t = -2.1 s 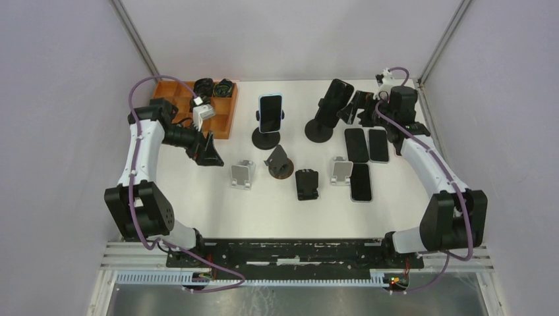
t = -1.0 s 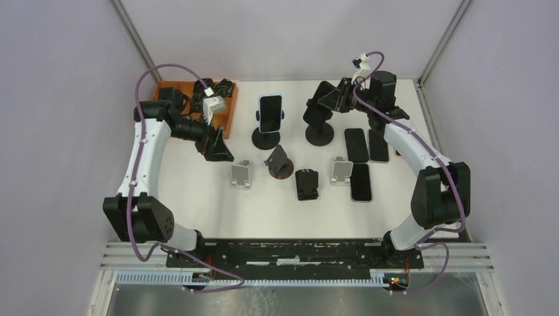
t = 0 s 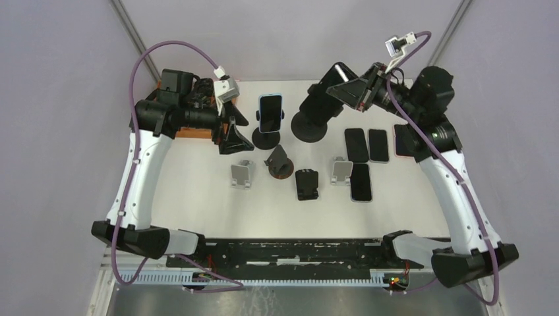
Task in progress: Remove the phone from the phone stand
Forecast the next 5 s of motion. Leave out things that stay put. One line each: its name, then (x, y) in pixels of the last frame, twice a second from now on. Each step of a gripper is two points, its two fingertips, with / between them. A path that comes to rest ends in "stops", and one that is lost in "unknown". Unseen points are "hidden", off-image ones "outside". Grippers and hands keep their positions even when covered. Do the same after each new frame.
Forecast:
black phone: (328, 93) (298, 134) (280, 151) (271, 154) (262, 158) (267, 149) (271, 142) (269, 139) (266, 136) (265, 134) (273, 139)
black round-base clamp stand: (316, 114) (283, 155) (264, 172) (255, 175) (246, 178) (252, 174) (251, 168) (244, 163) (238, 158) (233, 155) (232, 160)
robot's left gripper: (250, 125)/(255, 147) (260, 128)/(263, 156) (262, 144)/(263, 171) (260, 161)/(260, 182) (259, 160)/(260, 172) (262, 156)/(264, 166) (256, 149)/(260, 157) (242, 137)/(248, 144) (239, 137)/(246, 144) (241, 138)/(247, 146) (246, 145)/(250, 153)
robot's right gripper: (329, 88)/(330, 88) (306, 123)/(306, 123) (267, 156)/(267, 154) (260, 154)/(260, 152) (261, 151)/(259, 144) (264, 153)/(259, 140) (264, 141)/(275, 124) (244, 133)/(270, 117) (251, 124)/(283, 113) (243, 124)/(275, 113) (260, 132)/(281, 121)

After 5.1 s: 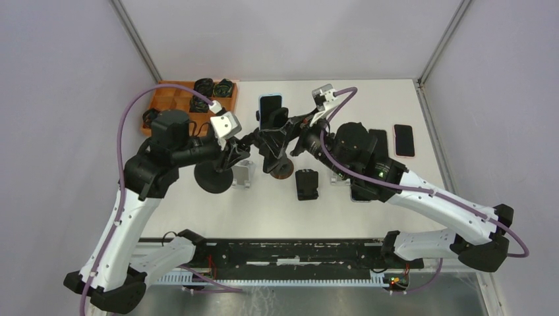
black phone: (275, 141) (274, 140) (273, 143) (275, 144) (282, 142) (285, 142) (285, 141) (265, 159) (256, 186) stops
black round-base clamp stand: (232, 161) (231, 160) (232, 161) (236, 158) (238, 155) (238, 153) (237, 151) (231, 158) (230, 143) (239, 138) (257, 160)
robot's left gripper: (246, 145)/(250, 153) (244, 144)/(248, 152) (243, 148)/(246, 157) (242, 144)/(245, 154) (240, 139)/(243, 148) (240, 140)/(243, 149) (240, 133)/(244, 142) (220, 153)/(222, 159) (228, 131)/(232, 137) (242, 121)/(245, 127) (260, 144)/(261, 151)
robot's right gripper: (259, 132)/(280, 121) (253, 135)/(271, 124) (254, 137)/(271, 126) (259, 139)/(276, 127) (268, 136)/(286, 125) (272, 138)/(290, 127) (278, 132)/(298, 122) (379, 61)/(380, 61) (305, 115)/(329, 108) (285, 172)/(302, 155) (289, 167)/(299, 134)

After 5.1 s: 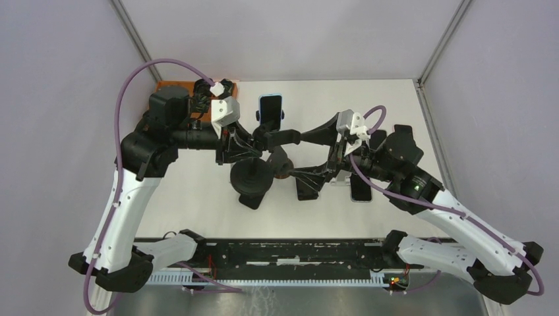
black round-base clamp stand: (260, 163) (263, 164) (263, 164) (285, 137) (318, 102) (319, 101) (310, 107) (307, 118) stops
robot's left gripper: (262, 146)/(263, 152) (263, 148)/(263, 155) (263, 150)/(263, 157) (262, 131)/(265, 161) (206, 63)/(224, 72) (192, 102)/(211, 100) (193, 106)/(212, 106) (192, 106)/(211, 106) (190, 104)/(210, 104) stops
robot's right gripper: (287, 169)/(296, 137) (268, 161)/(269, 130) (255, 147)/(254, 131) (264, 124)/(264, 116) (325, 63)/(330, 61) (314, 80)/(319, 78) (303, 90)/(308, 87) (306, 112)/(323, 101) (323, 130)/(342, 124) (302, 141)/(318, 138) (265, 187)/(284, 184)

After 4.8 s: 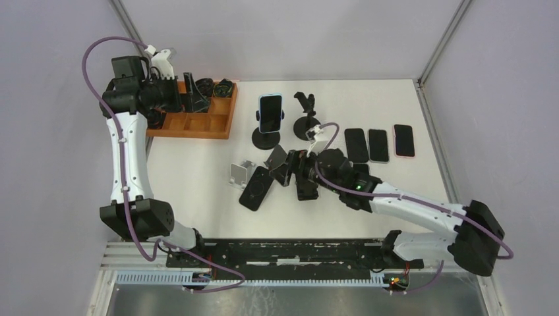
black phone: (257, 188) (256, 189) (255, 189) (255, 189) (255, 189) (255, 189) (252, 186) (258, 167) (253, 142) (242, 133) (239, 132)
robot's left gripper: (188, 102)/(208, 103) (185, 103)/(206, 106) (183, 103)/(205, 107) (183, 104)/(205, 108) (182, 104)/(204, 109) (182, 105)/(204, 111) (184, 109)/(205, 116) (199, 122)/(216, 138) (208, 138)/(216, 169) (216, 132)/(217, 150) (219, 140)/(216, 157)
robot's right gripper: (271, 171)/(290, 168) (256, 191)/(274, 189) (256, 188)/(275, 187) (266, 191)/(287, 185) (247, 202)/(267, 200) (250, 193)/(266, 193) (250, 186)/(250, 186) (262, 174)/(262, 174) (258, 132)/(258, 132) (243, 139)/(243, 139) (243, 135)/(243, 135)

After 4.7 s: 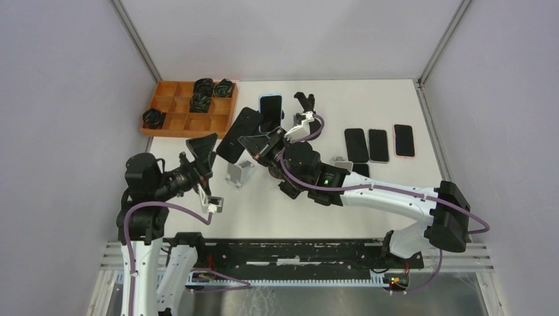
black phone: (239, 135) (239, 130) (233, 128) (226, 122) (224, 96) (225, 68) (225, 71) (226, 74) (278, 79) (359, 124) (378, 175)
robot's left gripper: (217, 135)/(216, 152) (219, 140)/(216, 157) (218, 128)/(219, 138) (210, 124)/(210, 125) (199, 83)/(200, 84) (219, 77)/(220, 78) (219, 82)/(220, 82) (220, 85)/(220, 85) (215, 88)/(228, 89) (205, 92)/(226, 99) (207, 96)/(227, 103)
robot's right gripper: (243, 138)/(243, 138) (242, 134)/(242, 134) (234, 132)/(234, 132) (221, 125)/(222, 127) (257, 138)/(266, 140) (259, 120)/(261, 114) (239, 93)/(239, 88) (224, 68)/(224, 68) (265, 78)/(266, 78) (370, 119)/(373, 119) (378, 176)/(381, 176)

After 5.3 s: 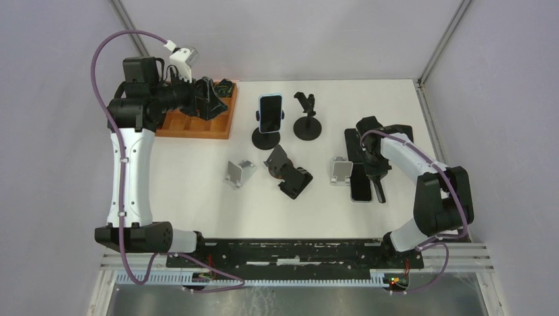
black phone: (376, 182) (378, 182) (380, 182) (383, 182) (386, 183) (389, 183) (389, 183) (389, 183) hidden (389, 183) (389, 183)
robot's left gripper: (207, 99)/(227, 107) (206, 97)/(227, 105) (206, 94)/(226, 103) (206, 93)/(226, 101) (206, 92)/(226, 101) (206, 92)/(226, 101) (212, 102)/(230, 110) (209, 114)/(227, 121) stops
robot's right gripper: (375, 180)/(378, 180) (375, 182)/(378, 181) (377, 180)/(381, 180) (372, 181)/(380, 181) (378, 171)/(396, 172) (376, 180)/(393, 183) (329, 112)/(353, 106) (268, 100)/(292, 92) (243, 102)/(272, 96) (252, 106)/(278, 102) (262, 103)/(280, 102)

